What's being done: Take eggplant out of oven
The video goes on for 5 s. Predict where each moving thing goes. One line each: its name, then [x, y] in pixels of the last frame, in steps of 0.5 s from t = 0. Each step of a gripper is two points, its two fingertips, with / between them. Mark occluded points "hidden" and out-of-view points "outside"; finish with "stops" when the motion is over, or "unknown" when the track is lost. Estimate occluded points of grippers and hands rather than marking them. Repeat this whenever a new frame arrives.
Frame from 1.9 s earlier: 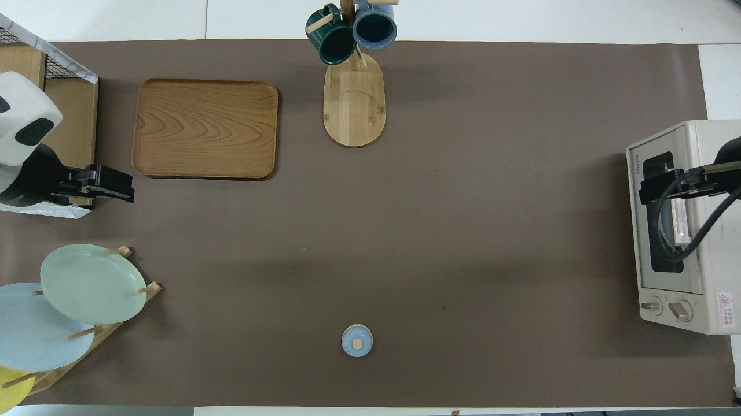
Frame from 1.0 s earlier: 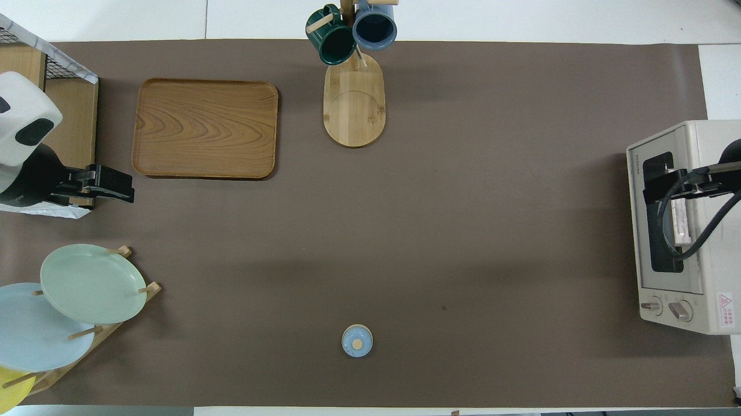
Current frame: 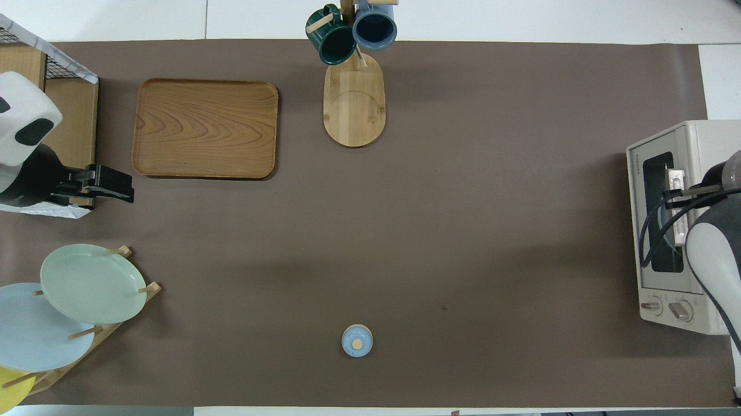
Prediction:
toaster oven door: [665, 211] [664, 211] [662, 211] [641, 213] [610, 216] [600, 217] stops
light blue plate: hidden hidden hidden hidden hidden [670, 220] [670, 220] hidden [655, 215] [651, 213] [617, 220]
robot's left gripper: [127, 194]/[65, 197] [125, 193]/[64, 197] [125, 193]/[63, 197] [123, 193]/[62, 197] [115, 190]/[53, 196] [114, 190]/[52, 195] [113, 187]/[52, 192] stops
robot's right gripper: [679, 202]/[679, 202] [682, 207]/[681, 207] [676, 206]/[676, 207] [606, 201]/[605, 201] [567, 201]/[567, 202] [552, 206]/[552, 206] [558, 197]/[549, 199] [632, 209]/[596, 211] [623, 216]/[596, 217] [607, 220]/[606, 220] [556, 214]/[554, 215]

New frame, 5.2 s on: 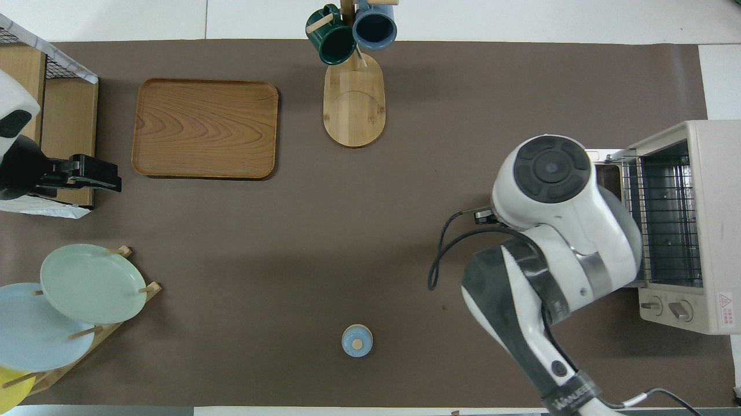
toaster oven door: [599, 217] [599, 217] [599, 217] [599, 217] [599, 217] [599, 217] [599, 217] [599, 217] [600, 217] [620, 215] [639, 214]
light blue plate: [597, 224] [491, 212] [388, 238] hidden [364, 237] stops
dark purple eggplant: hidden hidden [369, 237] hidden [375, 240] [375, 240] [375, 240] [375, 240] [375, 240] [348, 224] [301, 195]
robot's left gripper: [114, 183]/[53, 188] [115, 182]/[54, 187] [118, 175]/[58, 181] [126, 167]/[68, 172] [185, 169]/[132, 170] [307, 183]/[260, 185] [375, 217]/[332, 215] [397, 230]/[356, 227] [397, 231]/[357, 228] [388, 229]/[362, 228] [375, 221]/[357, 221]
robot's right gripper: [504, 216]/[503, 216] [386, 227]/[385, 227] [330, 242]/[329, 242] [337, 228]/[312, 228] [433, 191]/[425, 192] [503, 202]/[502, 202] [539, 209]/[537, 210] [549, 214]/[546, 214] [555, 214]/[552, 214] [609, 204]/[606, 205] [675, 202]/[668, 204]

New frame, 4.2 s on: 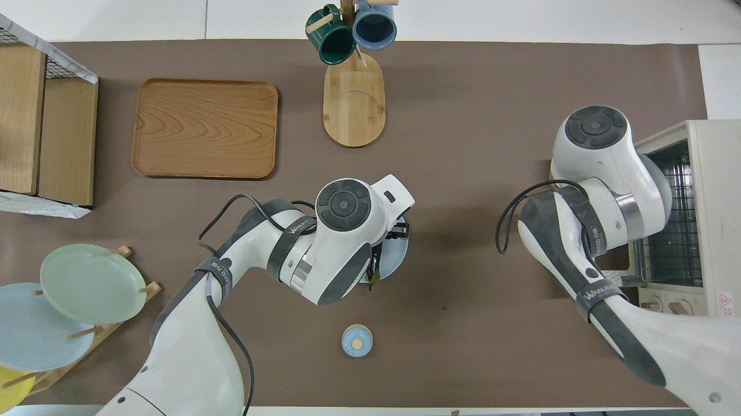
toaster oven door: [609, 216] [628, 215] [647, 213] [665, 211] stops
dark purple eggplant: [375, 240] [328, 211] [281, 182] [234, 154] [203, 141] [198, 130] stops
robot's left gripper: [394, 231]/[358, 228] [382, 228]/[364, 226] [360, 205]/[341, 206] [238, 140]/[218, 142] [208, 123]/[191, 124] [203, 119]/[186, 119] [207, 117]/[177, 117] [185, 107]/[139, 107] [121, 142]/[61, 142] [108, 197]/[46, 198] [117, 193]/[55, 194]
robot's right gripper: [565, 210]/[562, 211] [651, 202]/[647, 203] [683, 207]/[669, 210] [690, 181]/[654, 188] [691, 177]/[633, 188] [702, 190]/[642, 200] [716, 194]/[655, 200] [713, 198]/[651, 200] stops

